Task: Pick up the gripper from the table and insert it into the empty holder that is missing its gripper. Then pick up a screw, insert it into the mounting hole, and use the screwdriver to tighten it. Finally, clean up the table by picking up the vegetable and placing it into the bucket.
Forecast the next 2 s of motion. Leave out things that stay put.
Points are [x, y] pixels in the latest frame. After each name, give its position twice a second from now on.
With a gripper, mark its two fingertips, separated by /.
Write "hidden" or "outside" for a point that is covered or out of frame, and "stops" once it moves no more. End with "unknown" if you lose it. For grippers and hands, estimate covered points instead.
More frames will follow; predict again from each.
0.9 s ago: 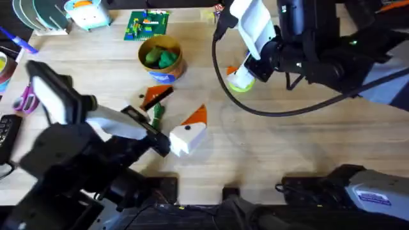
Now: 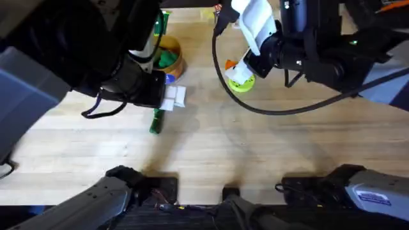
left gripper: [145, 98]/[175, 102] [147, 111]/[173, 114] [150, 124]/[172, 126] [151, 121]/[160, 123] [149, 59]/[157, 61]

